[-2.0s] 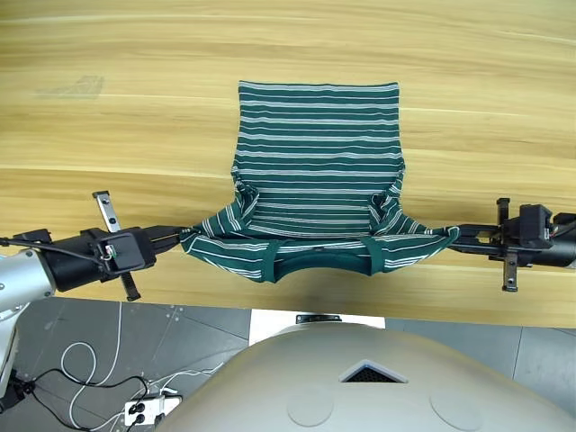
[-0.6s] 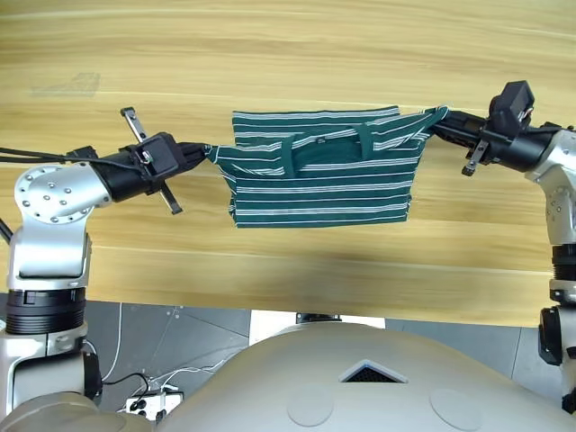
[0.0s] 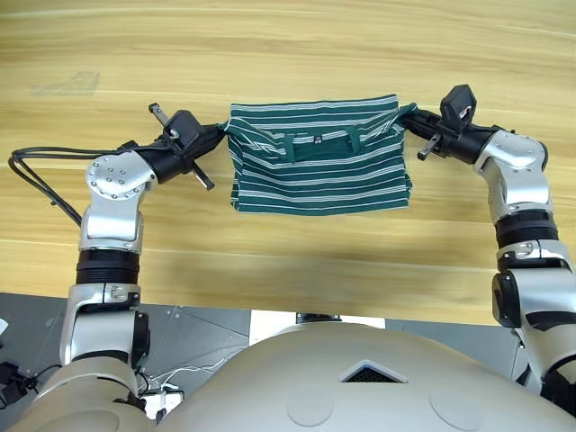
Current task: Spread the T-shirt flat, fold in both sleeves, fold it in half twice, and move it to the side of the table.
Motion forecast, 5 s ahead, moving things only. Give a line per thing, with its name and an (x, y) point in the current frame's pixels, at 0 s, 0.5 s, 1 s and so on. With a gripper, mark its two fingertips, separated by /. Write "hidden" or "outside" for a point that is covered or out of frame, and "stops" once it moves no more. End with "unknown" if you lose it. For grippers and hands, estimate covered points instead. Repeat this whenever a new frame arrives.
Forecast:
green striped T-shirt: (320, 156) (319, 150) (318, 150) (318, 150) (311, 168) (299, 199) (297, 198) (297, 179) (312, 177) (331, 178) (350, 180)
left gripper: (227, 126)/(228, 131) (216, 118)/(229, 130) (181, 81)/(219, 100) (80, 0)/(150, 0) (88, 0)/(165, 4) (113, 1)/(186, 13) (136, 1)/(206, 16) (126, 0)/(202, 3) (137, 8)/(209, 25) (154, 18)/(219, 57) (170, 27)/(229, 89)
right gripper: (400, 118)/(402, 113) (390, 112)/(411, 93) (398, 98)/(440, 65) (397, 96)/(436, 40) (393, 153)/(413, 98) (375, 211)/(373, 148) (338, 181)/(341, 109) (296, 134)/(307, 74) (335, 106)/(369, 49) (393, 81)/(455, 28) (452, 57)/(541, 6)

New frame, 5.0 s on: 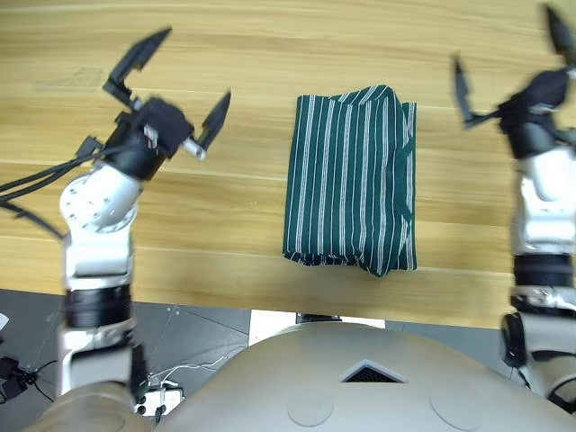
green striped T-shirt: (351, 180) (349, 181) (348, 181) (347, 181) (347, 181) (346, 179) (345, 173) (339, 179) (330, 199) (325, 220) (325, 201)
left gripper: (171, 28)/(229, 91) (228, 131)/(255, 172) (270, 212)/(276, 227) (293, 230)/(285, 241) (291, 225)/(285, 236) (289, 234)/(288, 238) (284, 227)/(283, 231) (269, 232)/(268, 235) (244, 249)/(243, 254) (235, 268)/(235, 273) (253, 177)/(253, 181)
right gripper: (455, 55)/(546, 4) (456, 132)/(511, 101) (420, 221)/(436, 194) (402, 254)/(399, 233) (399, 251)/(393, 236) (397, 242)/(393, 237) (399, 233)/(397, 229) (402, 233)/(401, 230) (406, 245)/(406, 240) (407, 255)/(407, 250) (395, 177)/(396, 171)

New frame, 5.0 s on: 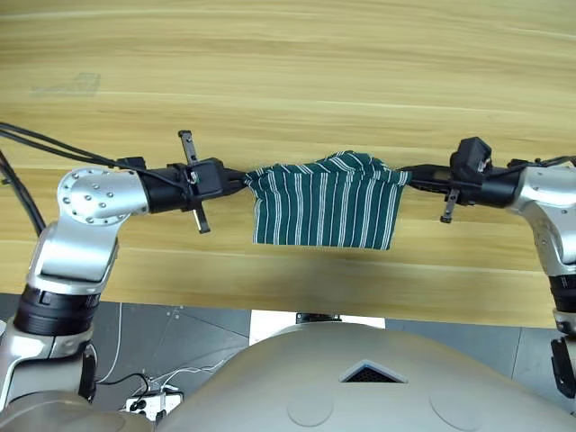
green striped T-shirt: (326, 202) (320, 198) (320, 198) (319, 197) (405, 180) (492, 162) (509, 158) stops
left gripper: (253, 176)/(253, 181) (254, 178)/(253, 187) (174, 89)/(206, 103) (94, 0)/(159, 19) (97, 17)/(161, 34) (100, 34)/(162, 49) (116, 20)/(177, 28) (175, 46)/(228, 53) (193, 57)/(245, 65) (194, 62)/(245, 70) (195, 65)/(246, 73)
right gripper: (396, 177)/(396, 172) (386, 172)/(389, 165) (341, 167)/(347, 151) (296, 163)/(305, 137) (408, 157)/(427, 139) (519, 151)/(549, 141) (529, 30)/(573, 28) (468, 42)/(505, 42) (454, 56)/(490, 56) (451, 57)/(487, 57) (447, 57)/(483, 55)

